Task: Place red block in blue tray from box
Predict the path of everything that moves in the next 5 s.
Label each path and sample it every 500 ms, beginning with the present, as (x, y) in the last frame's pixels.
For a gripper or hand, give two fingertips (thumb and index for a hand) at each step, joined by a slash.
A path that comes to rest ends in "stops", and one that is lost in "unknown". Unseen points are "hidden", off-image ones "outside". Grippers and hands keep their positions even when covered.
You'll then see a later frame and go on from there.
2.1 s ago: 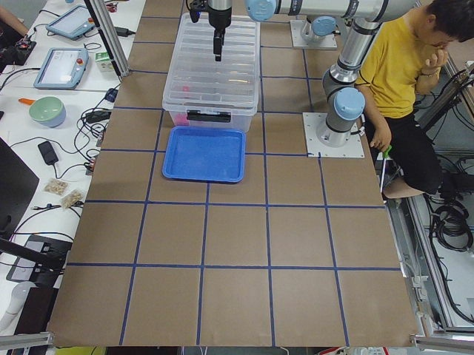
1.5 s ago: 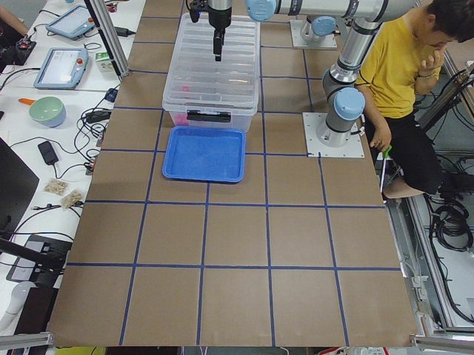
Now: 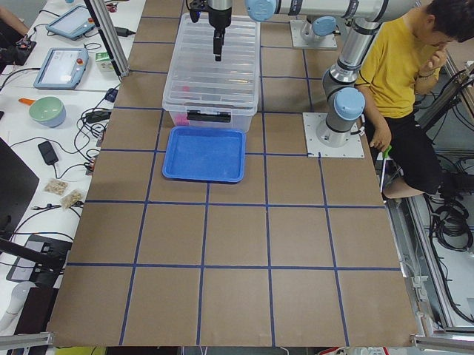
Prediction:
clear plastic box lid: (214, 59) (214, 59) (214, 58) (215, 56) (215, 54) (215, 51) (216, 47) (216, 44) (216, 41) (217, 38) (217, 35)
hand on the right: (435, 52)/(441, 49) (426, 48)/(433, 40) (427, 47)/(434, 39) (430, 46)/(437, 38) (432, 46)/(439, 38) (433, 45)/(441, 37) stops
robot's right gripper: (216, 11)/(219, 2) (216, 17)/(218, 8) (216, 19)/(218, 10) (215, 18)/(217, 9) (215, 16)/(216, 7) (214, 13)/(215, 4) (214, 11)/(215, 2) (214, 7)/outside (214, 6)/outside (214, 4)/outside (215, 1)/outside

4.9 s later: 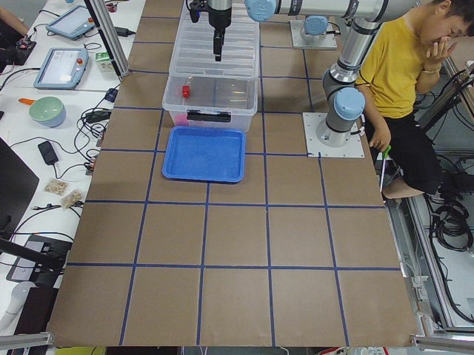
robot's left gripper: (218, 61)/(221, 47) (218, 62)/(221, 47) (218, 62)/(221, 47) (218, 62)/(221, 47) (219, 65)/(222, 50) (223, 83)/(228, 69) (227, 96)/(232, 82) (228, 104)/(233, 89) (227, 107)/(232, 93) (227, 111)/(231, 97) (228, 115)/(231, 100)
robot's right gripper: (215, 2)/outside outside outside outside outside outside outside outside outside stops

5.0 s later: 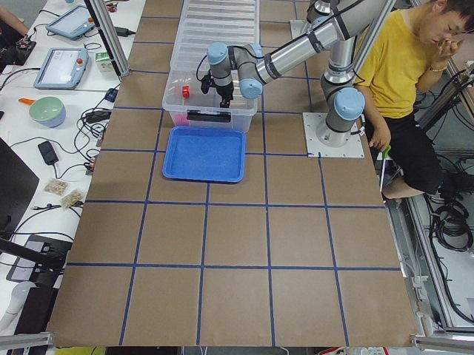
red block: hidden hidden hidden hidden (219, 108) (213, 109) (207, 110) (204, 123) (201, 144) (202, 154) (203, 155)
robot's left gripper: (228, 115)/(231, 100) (228, 118)/(231, 103) (229, 120)/(232, 106) (228, 118)/(229, 111) (223, 113)/(224, 107) (218, 96)/(220, 91) (212, 103)/(213, 98) (208, 134)/(210, 128) (206, 153)/(208, 146) (206, 158)/(208, 152) (206, 159)/(209, 152)

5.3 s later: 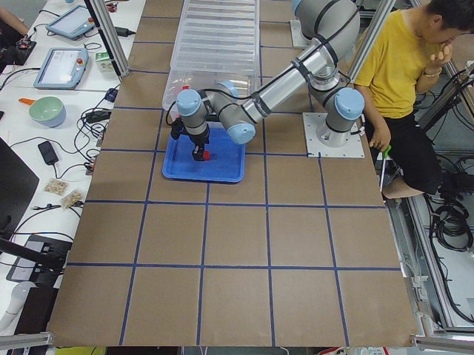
clear plastic box lid: (218, 31) (218, 31) (218, 31) (218, 31) (218, 31) (218, 31) (218, 32) (218, 34) (217, 39) (216, 44) (215, 50)
hand on the right: (438, 51)/(446, 46) (432, 51)/(432, 48) (428, 51)/(424, 49) (432, 50)/(428, 48) (435, 50)/(432, 47) (437, 49)/(435, 47) (438, 49)/(436, 46) (438, 49)/(438, 46) (438, 53)/(435, 51) (432, 69)/(427, 70) (422, 91)/(417, 96)
robot's left gripper: (203, 159)/(207, 144) (203, 125)/(208, 107) (211, 74)/(216, 60) (219, 55)/(223, 41) (220, 56)/(224, 42) stops
robot's right gripper: outside outside outside outside outside outside outside outside (221, 2)/outside (221, 6)/outside (221, 11)/(221, 1)

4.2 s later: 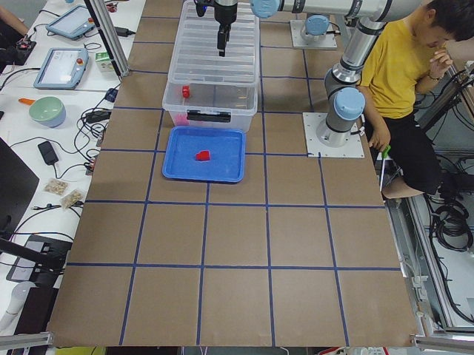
clear plastic box lid: (216, 41) (216, 46) (215, 52) (215, 56) stops
hand on the right: (438, 54)/(434, 53) (429, 76)/(424, 79) (419, 98)/(414, 104) (413, 113)/(407, 122) (409, 121)/(403, 131) (409, 124)/(402, 131) (408, 125)/(402, 130) (407, 130)/(401, 135) (405, 135)/(399, 141) (403, 135)/(398, 142) (400, 136)/(397, 143)
robot's right gripper: (221, 4)/outside (221, 7)/outside (222, 13)/(222, 3) (222, 15)/(222, 5) (222, 16)/(221, 6) (216, 3)/outside outside outside outside stops

